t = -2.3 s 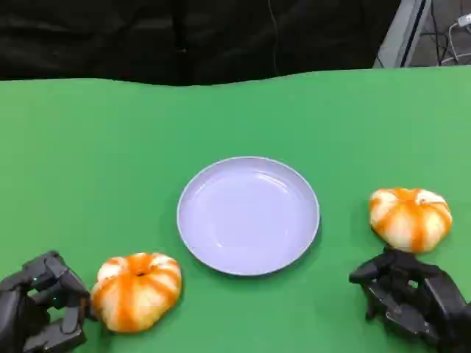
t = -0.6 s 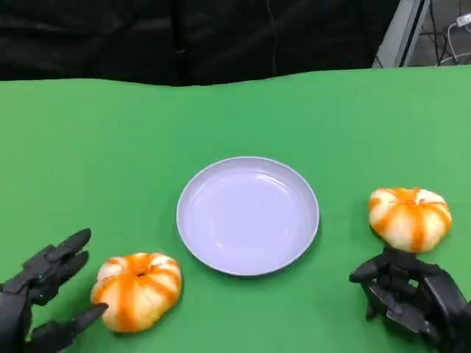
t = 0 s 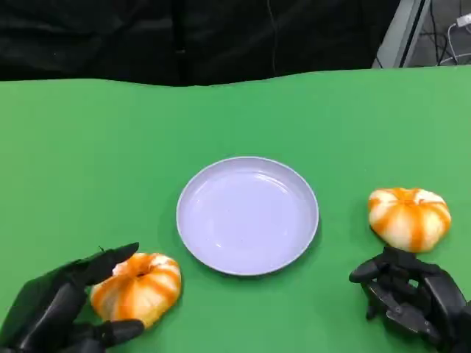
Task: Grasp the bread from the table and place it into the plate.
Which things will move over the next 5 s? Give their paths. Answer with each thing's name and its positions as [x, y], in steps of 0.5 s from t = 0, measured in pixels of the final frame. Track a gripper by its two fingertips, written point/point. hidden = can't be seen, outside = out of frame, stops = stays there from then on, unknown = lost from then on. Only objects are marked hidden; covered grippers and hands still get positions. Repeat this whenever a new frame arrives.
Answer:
orange-striped bread: [136, 292] [136, 292] [136, 292] [136, 292] [136, 292] [137, 293] [137, 293] [136, 294] [134, 293] [132, 289] [128, 274]
left gripper: [143, 326]/[138, 245] [155, 326]/[152, 249] [159, 314]/[160, 245] [154, 313]/[161, 251] [150, 312]/[163, 256] [149, 311]/[168, 259] [149, 307]/[167, 265] [152, 307]/[159, 272] [154, 308]/[156, 274] [153, 306]/[153, 272] [147, 291]/[148, 256]

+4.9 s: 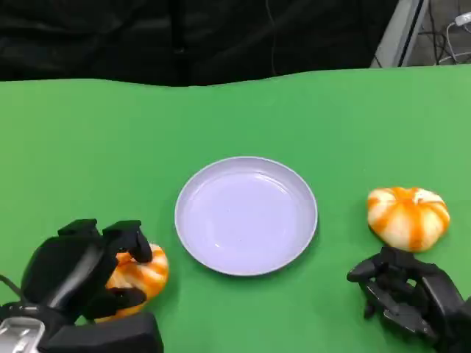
orange-striped bread: [127, 280] [132, 252] [146, 247] [160, 242] [163, 241] [163, 241] [163, 241] [163, 241] [163, 240] [161, 236] [162, 235]
left gripper: [145, 296]/[146, 260] [154, 268]/[155, 237] [168, 242]/[174, 224] [181, 216]/[193, 211] [168, 231]/[189, 211] [165, 258]/[180, 204] [168, 286]/[176, 198] [175, 307]/[186, 209] [175, 298]/[184, 208] [173, 286]/[181, 201] [170, 279]/[184, 201]

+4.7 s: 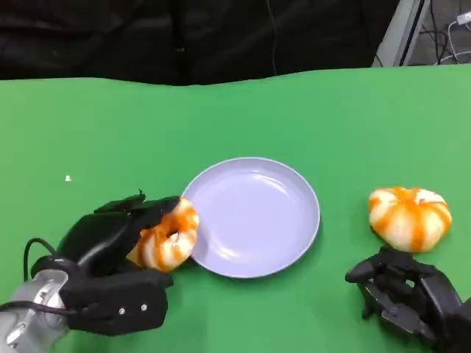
orange-striped bread: [160, 235] [163, 236] [165, 236] [164, 234] [163, 231] [160, 228] [162, 207] [188, 198] [212, 200] [235, 208] [248, 214]
lavender plate: [249, 218] [251, 220] [253, 222] [254, 225] [255, 227] stops
left gripper: [172, 282]/[180, 199] [168, 278]/[186, 203] [165, 273]/[190, 209] [166, 267]/[185, 224] [166, 261]/[179, 238] [169, 261]/[174, 238] [170, 241]/[174, 218] [192, 235]/[200, 214] [214, 237]/[224, 215] [236, 243]/[245, 221] [250, 246]/[260, 222]
right gripper: [361, 283]/[346, 278] [361, 283]/[346, 278] [361, 283]/[346, 278] [360, 284]/[345, 278] [360, 284]/[344, 278] [360, 284]/[344, 278] [360, 283]/[344, 277] [360, 283]/[344, 277] [357, 283]/[342, 276] [353, 282]/[337, 275] [350, 281]/[334, 274]

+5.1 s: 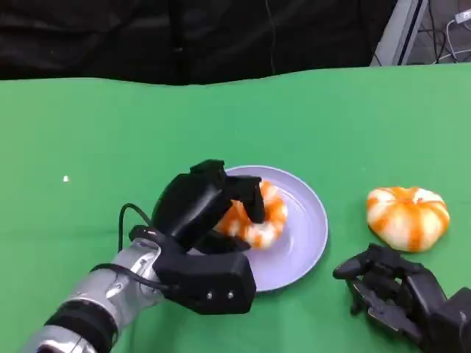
orange-striped bread: [249, 215] [254, 227] [258, 228] stops
left gripper: [250, 246]/[261, 221] [246, 254]/[279, 208] [264, 247]/[277, 179] [254, 235]/[265, 166] [245, 223]/[253, 153] [227, 225]/[231, 160] [209, 230]/[210, 169] [193, 233]/[194, 171] [161, 248]/[160, 185] [125, 260]/[120, 198] [92, 265]/[83, 205]

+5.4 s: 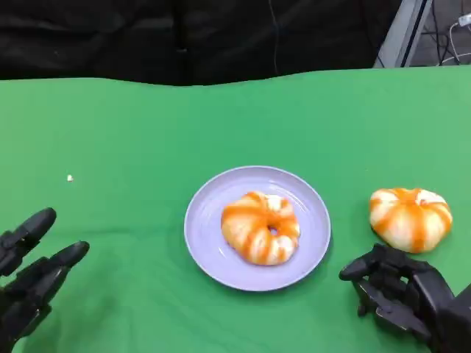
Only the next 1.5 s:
left gripper: [66, 270]/[54, 211] [80, 272]/[71, 217] [90, 273]/[92, 237] [91, 274]/[107, 262]

